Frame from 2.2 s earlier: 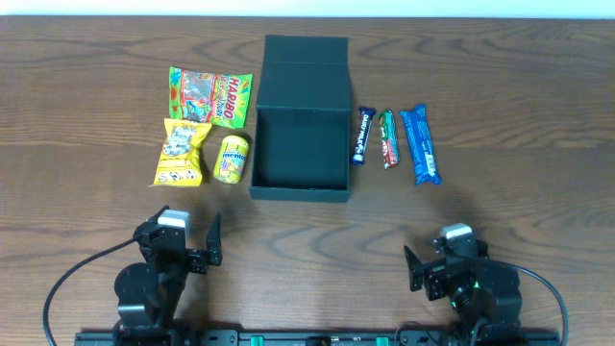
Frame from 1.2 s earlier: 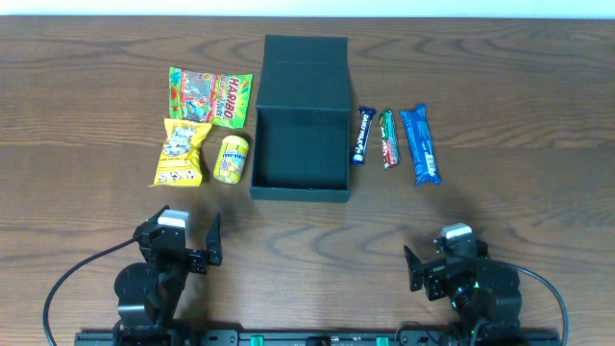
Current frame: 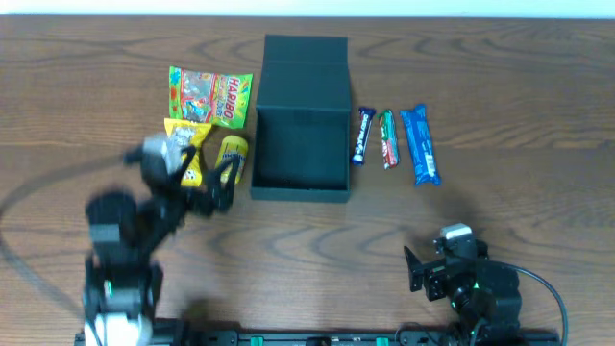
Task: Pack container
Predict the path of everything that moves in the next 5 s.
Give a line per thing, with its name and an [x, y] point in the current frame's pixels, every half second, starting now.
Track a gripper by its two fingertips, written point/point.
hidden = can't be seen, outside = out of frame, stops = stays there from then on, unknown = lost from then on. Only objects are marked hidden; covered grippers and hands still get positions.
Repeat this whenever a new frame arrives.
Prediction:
green Haribo bag: [210, 97] [210, 97] [210, 97] [209, 96] [210, 95] [214, 93] [213, 82] [210, 65] [247, 65] [289, 95] [292, 121]
left gripper: [194, 149]/[237, 156] [161, 72]/[218, 73] [175, 91]/[226, 94] [190, 93]/[217, 95] [188, 83]/[216, 85] [176, 65]/[221, 68] [183, 68]/[223, 71] [191, 53]/[218, 55] [235, 52]/[254, 55] [278, 79]/[297, 83] [281, 106]/[300, 109]

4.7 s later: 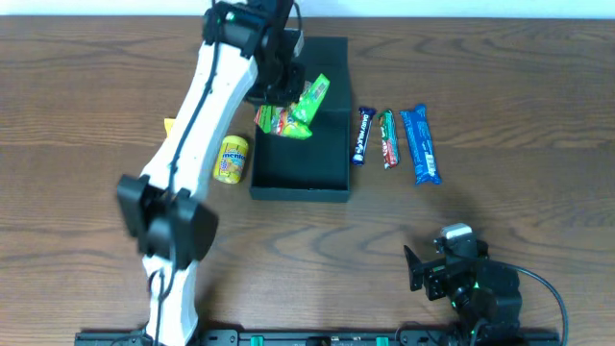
green Haribo bag: [290, 109] [293, 129] [295, 149] [296, 161] stops
bright blue snack pack: [420, 144] [420, 144] [420, 144] [420, 144] [420, 144] [420, 144] [420, 144] [420, 144] [421, 145] [376, 112] [342, 105]
left gripper: [280, 92]/[299, 96] [283, 115]/[301, 118] [276, 129]/[312, 132] [258, 125]/[305, 130] [229, 104]/[278, 110] [214, 100]/[264, 104] [208, 98]/[259, 102] [207, 99]/[257, 102] [207, 100]/[257, 104] [154, 111]/[201, 111] [120, 119]/[166, 116]
right gripper: [406, 247]/[452, 235] [406, 247]/[452, 235] [406, 247]/[452, 235] [405, 245]/[452, 234] [408, 227]/[448, 216] [419, 184]/[440, 166] [423, 144]/[446, 126] [413, 137]/[454, 137] [411, 149]/[431, 147] [369, 117]/[388, 115] [334, 108]/[354, 107]

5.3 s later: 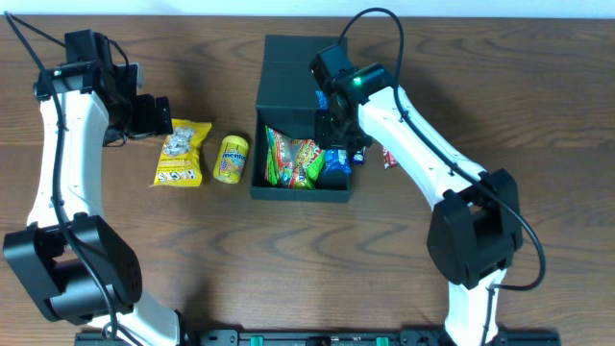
yellow candy bag: [181, 153] [181, 153] [181, 153] [181, 153] [181, 153] [181, 153] [181, 153] [183, 153] [183, 153] [182, 137] [198, 94]
bright blue snack pack: [332, 133] [332, 145] [333, 153] [334, 156] [334, 160] [334, 163] stops
left gripper: [120, 118]/[168, 115] [120, 118]/[169, 115] [121, 118]/[170, 115] [121, 117]/[171, 114] [121, 117]/[171, 114] [121, 117]/[171, 114] [126, 120]/[175, 118] [148, 140]/[194, 144] [165, 152]/[200, 157] [172, 139]/[190, 142] [185, 100]/[203, 106]
right gripper: [322, 132]/[343, 131] [319, 112]/[353, 110] [318, 103]/[349, 102] [319, 108]/[337, 108] [321, 117]/[338, 117] [318, 127]/[336, 127] [321, 121]/[342, 122] [337, 89]/[372, 90] [353, 76]/[396, 76] [365, 96]/[406, 96] [358, 126]/[395, 127]

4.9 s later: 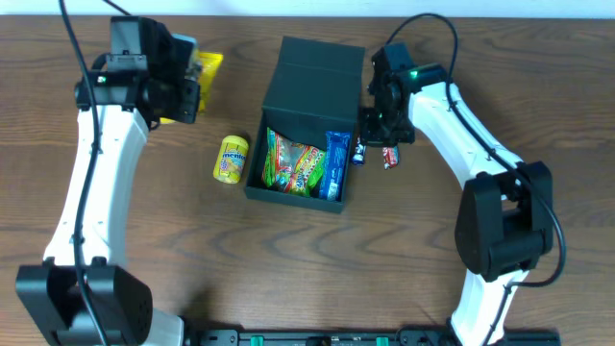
yellow candy bag: [189, 87] [218, 108] [238, 124] [261, 144] [283, 164] [289, 169] stops
dark box with hinged lid: [308, 126] [305, 124] [300, 123] stops
left gripper: [177, 94]/[196, 99] [203, 113]/[220, 122] [221, 129]/[240, 135] [241, 152]/[267, 146] [261, 175]/[294, 157] [234, 166]/[274, 150] [191, 147]/[238, 138] [147, 127]/[202, 126] stops
right gripper: [362, 129]/[399, 129] [352, 120]/[388, 121] [360, 109]/[395, 109] [383, 93]/[422, 94] [407, 76]/[448, 79] [379, 96]/[413, 97] [332, 129]/[354, 126] [286, 161]/[296, 156] [294, 176]/[304, 170] [294, 179]/[304, 173] [281, 181]/[291, 175]

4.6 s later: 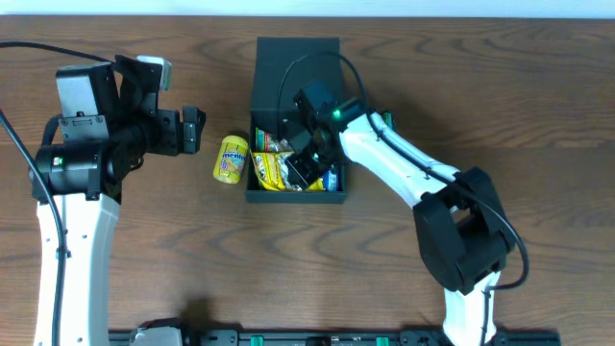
yellow Mentos bottle: [231, 160] [231, 160] [231, 160] [231, 160] [224, 156] [218, 152] [221, 106] [249, 100] [281, 131] stops
left gripper: [145, 130]/[202, 130] [145, 130]/[202, 129] [150, 130]/[205, 129] [181, 134]/[225, 145] [201, 142]/[235, 160] [202, 145]/[230, 161] [210, 98]/[227, 124] [239, 83]/[246, 114] [261, 101]/[268, 128] [220, 87]/[254, 113] [205, 84]/[243, 104]
right gripper: [294, 180]/[304, 174] [277, 181]/[287, 175] [290, 133]/[308, 121] [321, 95]/[342, 85] [332, 91]/[352, 85] [332, 91]/[352, 85] [350, 83]/[369, 77] [362, 78]/[381, 72] [364, 84]/[387, 78] [373, 111]/[408, 106] [380, 139]/[408, 137]

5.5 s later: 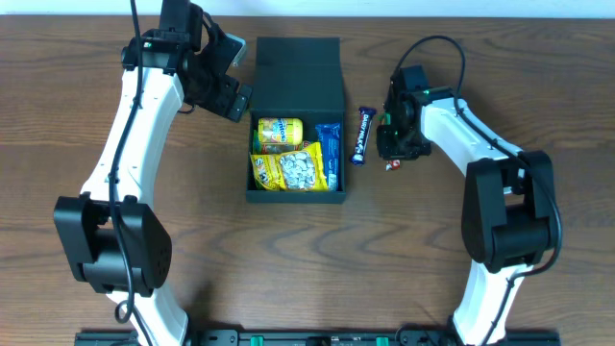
green and red candy bar: [389, 140] [361, 129] [333, 144] [328, 155] stops
dark blue Dairy Milk bar: [362, 136] [362, 136] [362, 136] [362, 136] [362, 136] [362, 136] [362, 135] [366, 128] [351, 127] [314, 148] [313, 161]
left gripper: [205, 85]/[244, 106] [205, 85]/[244, 106] [205, 85]/[244, 106] [205, 85]/[244, 106] [205, 85]/[244, 106] [205, 85]/[244, 106] [205, 85]/[244, 106] [205, 85]/[244, 106] [194, 83]/[236, 101] [179, 81]/[224, 93] [179, 81]/[225, 93]
right gripper: [383, 143]/[398, 142] [354, 128]/[369, 126] [323, 137]/[342, 135] [328, 119]/[358, 118] [339, 122]/[373, 124] [343, 132]/[378, 136] [346, 135]/[373, 138] [358, 128]/[373, 130] [342, 126]/[358, 126] [303, 147]/[322, 144] [299, 157]/[322, 153]

